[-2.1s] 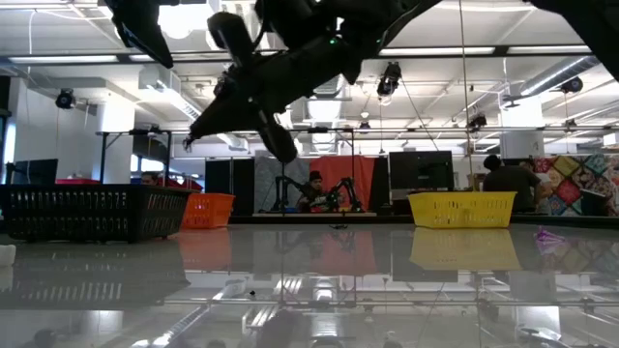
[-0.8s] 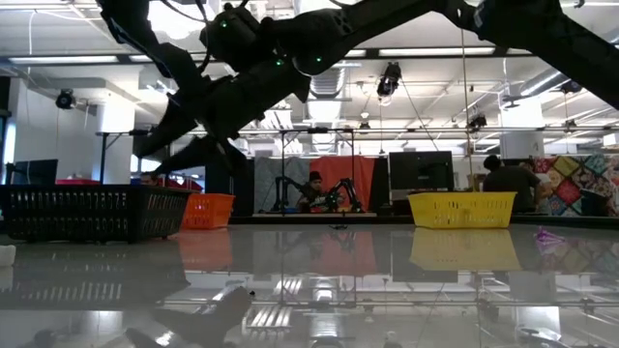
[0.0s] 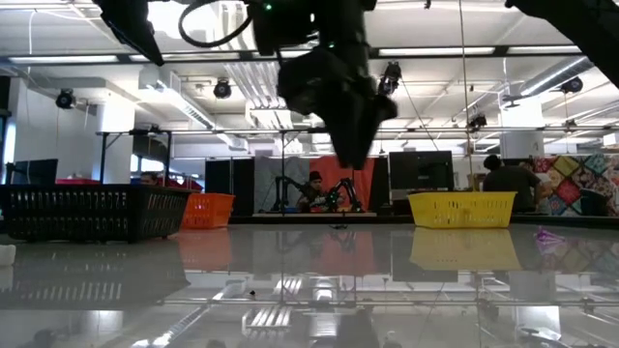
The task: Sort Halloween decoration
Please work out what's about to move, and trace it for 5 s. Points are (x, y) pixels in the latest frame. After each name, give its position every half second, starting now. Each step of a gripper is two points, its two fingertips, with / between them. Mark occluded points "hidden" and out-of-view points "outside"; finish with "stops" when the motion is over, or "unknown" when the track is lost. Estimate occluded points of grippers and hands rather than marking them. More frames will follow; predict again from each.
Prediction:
purple toy spider: (548, 235) (548, 235) (548, 235) (548, 235) (548, 235) (548, 235) (538, 234) (518, 225) (473, 196) (379, 150) (294, 139)
robot's left gripper: (160, 64)/(158, 60) (153, 65)/(150, 62) (149, 72)/(146, 70) (152, 69)/(151, 66) (153, 69)/(153, 66) (154, 69)/(153, 66) (148, 69)/(146, 66) (146, 64)/(143, 61) (142, 60)/(140, 57) (144, 56)/(141, 53) (146, 49)/(144, 46)
robot's right gripper: (350, 160)/(361, 164) (443, 164)/(453, 161) (523, 142)/(533, 144) (558, 192)/(564, 195) (558, 219)/(570, 221) (564, 252)/(574, 250) (566, 262)/(568, 262) (537, 224)/(538, 225) (503, 198)/(503, 198) (379, 151)/(379, 151) (296, 140)/(297, 141)

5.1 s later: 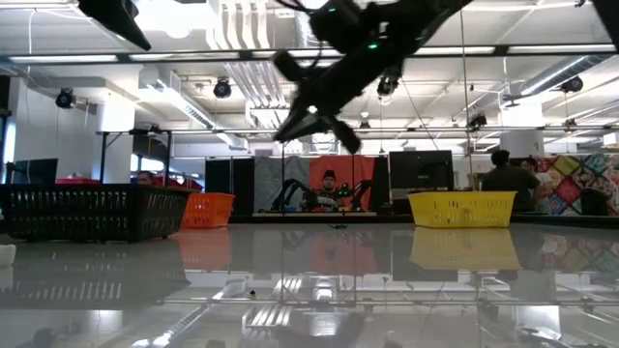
purple toy spider: (279, 138) (226, 155) (198, 159) hidden hidden hidden hidden hidden hidden hidden hidden
robot's left gripper: (147, 49)/(144, 46) (145, 46)/(142, 44) (142, 49)/(140, 48) (142, 49)/(140, 48) (144, 59)/(143, 57) (140, 56)/(137, 46) (121, 90)/(115, 75) (95, 117)/(88, 102) (74, 163)/(68, 145) outside outside
robot's right gripper: (278, 142)/(278, 142) (224, 158)/(224, 158) (199, 162)/(199, 162) (204, 163)/(209, 168) (240, 127)/(246, 134) (348, 114)/(353, 116) (365, 77)/(370, 79) (370, 64)/(374, 66) stops

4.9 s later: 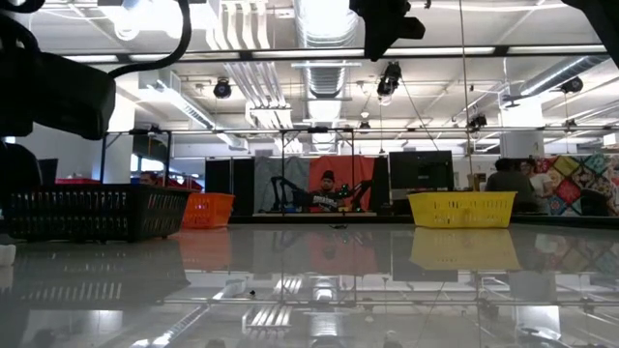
white plastic decoration: (4, 255) (4, 256) (27, 227) (112, 154) (202, 113) (234, 114) (255, 102) (268, 89) (272, 86) (273, 86) (289, 99)
robot's left gripper: outside outside outside (107, 148)/(107, 148) (207, 116)/(207, 116) (236, 110)/(236, 110) (249, 108)/(249, 108) (261, 94)/(261, 94) (266, 90)/(266, 90) (267, 89)/(267, 89) (268, 71)/(268, 67)
robot's right gripper: (369, 60)/(373, 63) (369, 60)/(373, 63) (369, 60)/(373, 63) (362, 38)/(365, 44) (357, 43)/(360, 49) (327, 65)/(332, 71) (273, 54)/(279, 63) (267, 78)/(277, 88) (267, 83)/(275, 92) (271, 87)/(271, 87) (286, 97)/(286, 97)

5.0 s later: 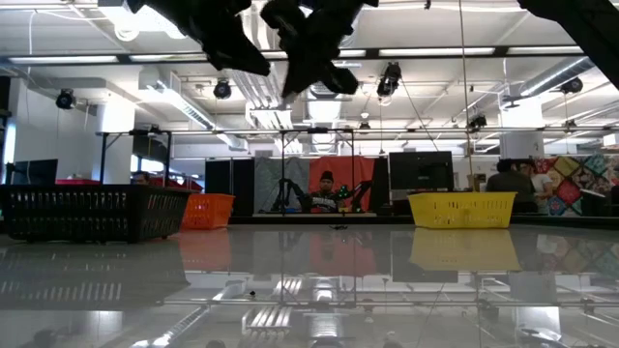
white plastic decoration: (289, 99) (367, 128) (413, 161) (442, 182) (444, 185) hidden hidden hidden hidden hidden hidden
robot's left gripper: (268, 71)/(268, 67) (245, 98)/(245, 97) (234, 109)/(235, 109) (230, 113)/(231, 113) (229, 114)/(231, 114) (221, 119)/(221, 120) (220, 105)/(219, 106) (210, 90)/(209, 90) (193, 89)/(191, 89) stops
robot's right gripper: (286, 97)/(286, 97) (368, 125)/(368, 125) (418, 162)/(418, 162) (452, 184)/(452, 184) (447, 187)/(449, 186) (444, 171)/(448, 173) (364, 112)/(372, 117) (344, 118)/(351, 122) (341, 177)/(350, 179) (338, 213)/(347, 213) (346, 233)/(356, 233)

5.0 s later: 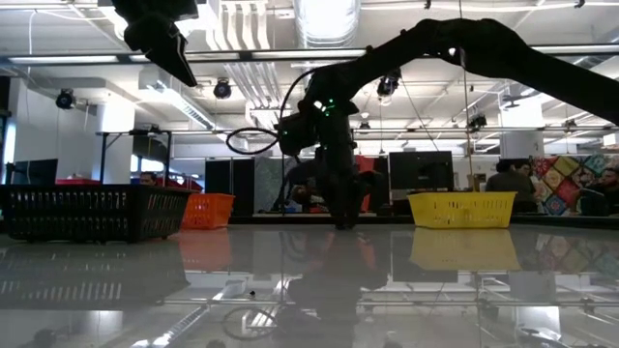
black toy spider: (340, 227) (333, 217) (325, 206) (257, 182) (180, 148) (157, 155) hidden hidden hidden hidden hidden
robot's left gripper: (192, 85)/(190, 85) (195, 83)/(194, 83) (194, 84)/(193, 84) (189, 88)/(188, 89) (188, 88)/(188, 89) (188, 86)/(187, 87) (188, 86)/(187, 87) (186, 87)/(186, 87) (186, 87)/(186, 87) (185, 87)/(184, 88) (179, 91)/(179, 91)
robot's right gripper: (346, 233)/(356, 233) (363, 248)/(363, 248) (334, 210)/(334, 210) (264, 181)/(264, 181) (176, 135)/(176, 135) (157, 152)/(157, 152) (143, 140)/(152, 149) (223, 162)/(239, 171) (347, 138)/(358, 141) (395, 119)/(409, 121) (456, 94)/(468, 96)

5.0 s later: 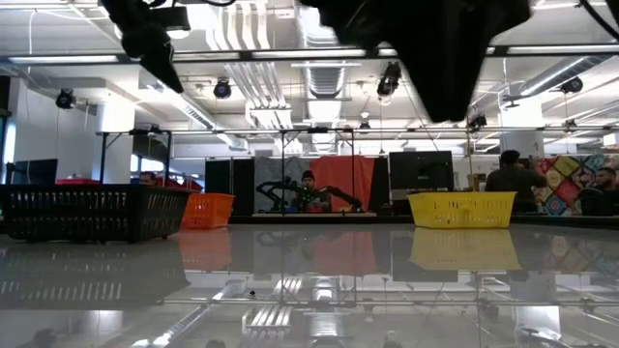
purple toy spider: hidden hidden hidden hidden hidden hidden hidden hidden (555, 146) (347, 136) (285, 125)
robot's right gripper: (456, 94)/(468, 96) outside outside outside outside outside outside outside (538, 123)/(538, 123) (326, 128)/(326, 128) (278, 120)/(278, 120)

